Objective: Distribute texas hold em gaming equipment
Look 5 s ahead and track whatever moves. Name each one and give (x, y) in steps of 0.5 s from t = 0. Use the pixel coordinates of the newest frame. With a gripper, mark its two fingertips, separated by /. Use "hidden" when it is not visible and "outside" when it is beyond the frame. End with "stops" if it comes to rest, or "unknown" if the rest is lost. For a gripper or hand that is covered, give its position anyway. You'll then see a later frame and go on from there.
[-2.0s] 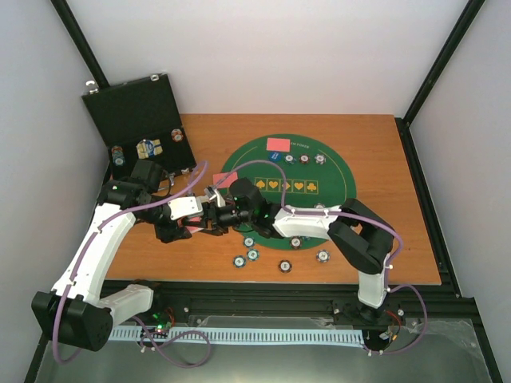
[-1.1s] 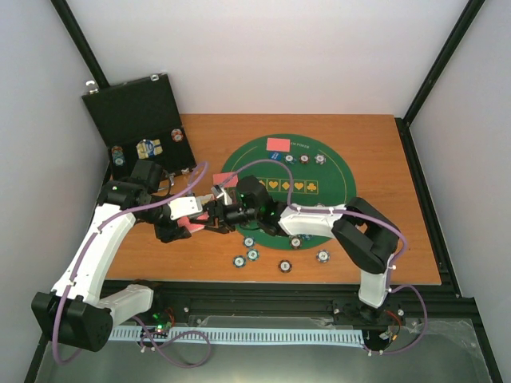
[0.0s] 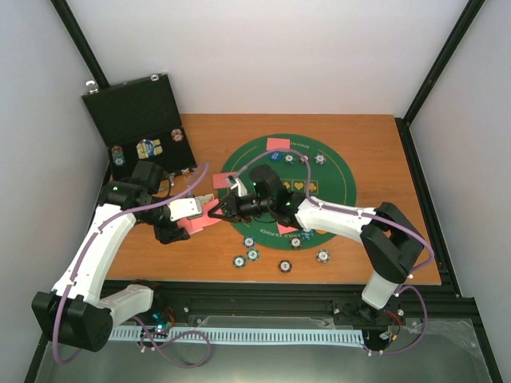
red-backed playing card: (207, 214) (222, 193) (223, 178) (222, 180) stops
robot's right gripper: (209, 214)/(209, 214) (235, 184)/(235, 184) (222, 175)/(222, 175) (221, 178)/(227, 182) (225, 172)/(239, 178) (225, 200)/(240, 205) (203, 215)/(216, 217) (192, 222)/(204, 225) (182, 226)/(194, 231) (176, 220)/(187, 227) (189, 217)/(198, 224)

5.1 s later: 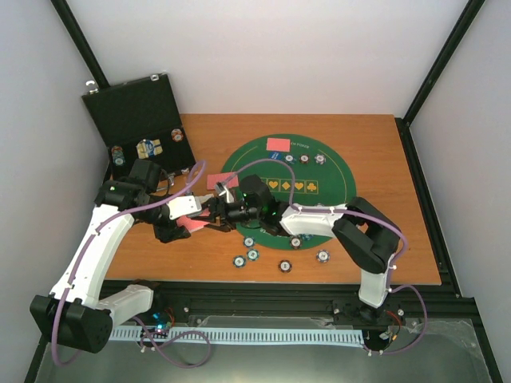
red-backed playing card: (194, 221) (201, 221) (223, 204) (253, 172) (276, 135) (279, 143) stops
robot's right gripper: (191, 216)/(200, 223) (197, 217)/(200, 218) (205, 216)/(205, 216) (255, 164)/(255, 164) (270, 136)/(270, 137) (277, 135)/(278, 137) (277, 137)/(287, 147) (291, 136)/(311, 150) (287, 150)/(309, 162) (279, 187)/(300, 197) (275, 201)/(295, 213)

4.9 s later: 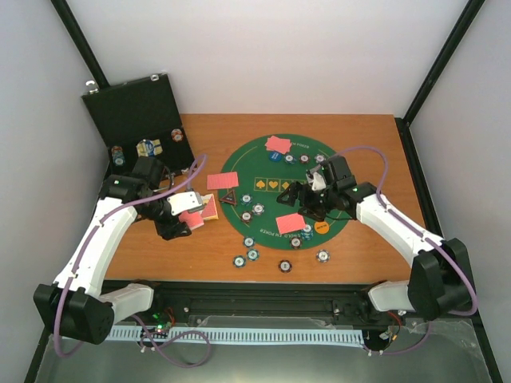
robot's right gripper: (278, 200)/(298, 212) (264, 209)/(284, 219) (243, 215)/(262, 223) (232, 223)/(250, 230) (215, 225)/(233, 232) (211, 224)/(228, 231) (207, 226)/(223, 233) (203, 227)/(219, 234) (190, 229)/(206, 235) (182, 228)/(198, 236) (186, 226)/(199, 233)

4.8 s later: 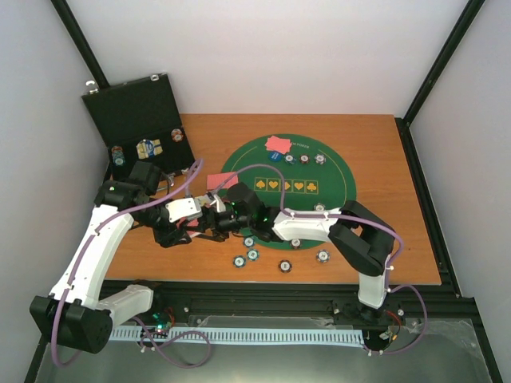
red-backed playing card: (189, 227) (194, 226) (199, 224) (239, 226) (280, 228) (290, 227) (288, 231) stops
robot's right gripper: (181, 227)/(195, 234) (193, 224)/(203, 228) (200, 223)/(202, 224) (215, 220)/(215, 220) (287, 228)/(287, 228) (292, 225)/(293, 225) (294, 226)/(302, 229) (291, 211)/(308, 218) (224, 215)/(240, 219) (191, 226)/(206, 230) (180, 226)/(194, 232)

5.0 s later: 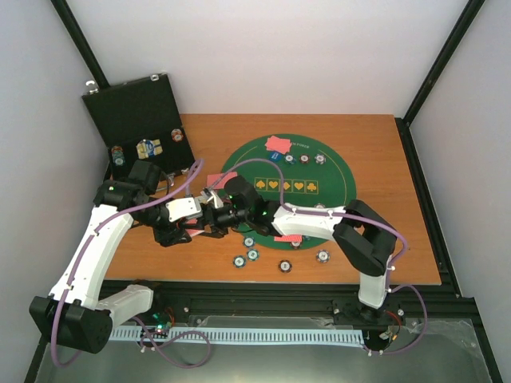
red-backed playing card: (190, 226) (193, 225) (217, 207) (241, 188) (261, 172) hidden hidden (264, 181) stops
robot's right gripper: (179, 226)/(193, 232) (187, 224)/(198, 230) (199, 218)/(204, 221) (218, 213)/(218, 213) (272, 174)/(272, 174) (279, 168)/(280, 168) (265, 173)/(265, 173) (257, 190)/(263, 179) (251, 185)/(267, 170) (275, 174)/(277, 174) (278, 184)/(278, 184)

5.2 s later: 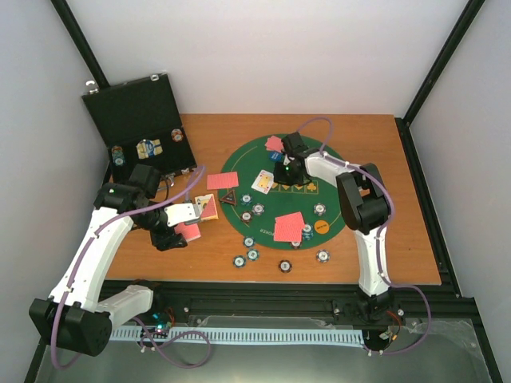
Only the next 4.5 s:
red-backed playing card: (187, 231) (187, 231) (187, 231) (187, 230) (187, 229) (187, 229) (186, 229) (190, 228) (197, 226) (208, 222)
robot's right gripper: (277, 182)/(278, 182) (270, 171)/(271, 172) (247, 176)/(263, 180) (215, 218)/(228, 222) (192, 232)/(204, 235) (182, 227)/(193, 231) (170, 230)/(180, 235) (179, 228)/(186, 232) (190, 224)/(193, 226) (202, 224)/(202, 224)

